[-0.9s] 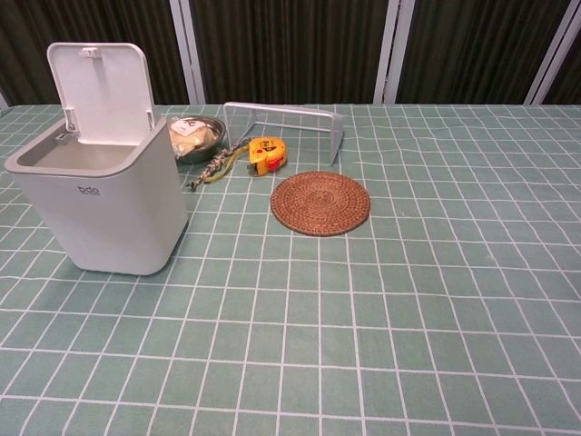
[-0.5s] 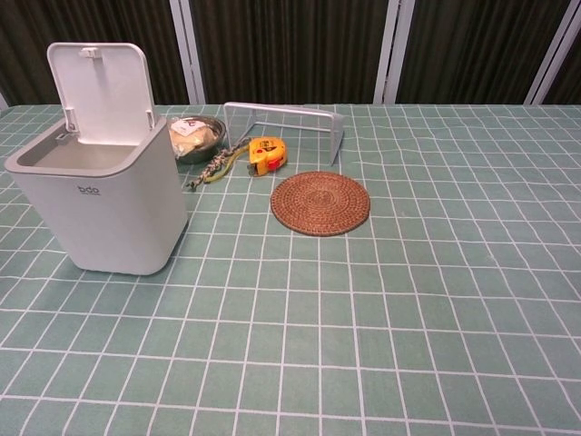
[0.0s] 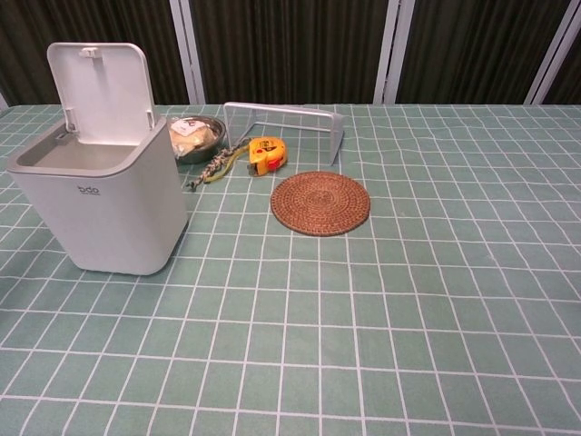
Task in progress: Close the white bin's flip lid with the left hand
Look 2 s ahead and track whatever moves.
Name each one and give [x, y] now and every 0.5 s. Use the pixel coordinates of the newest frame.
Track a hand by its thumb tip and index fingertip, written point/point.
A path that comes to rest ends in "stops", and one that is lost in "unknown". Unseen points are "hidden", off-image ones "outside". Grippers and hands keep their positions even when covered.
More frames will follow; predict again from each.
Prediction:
white bin flip lid: [102, 94] [100, 94] [90, 105] [89, 143] [92, 140]
black-gloved left hand: outside [62, 59]/[91, 35] [37, 95]/[73, 69] [4, 171]/[58, 159] outside

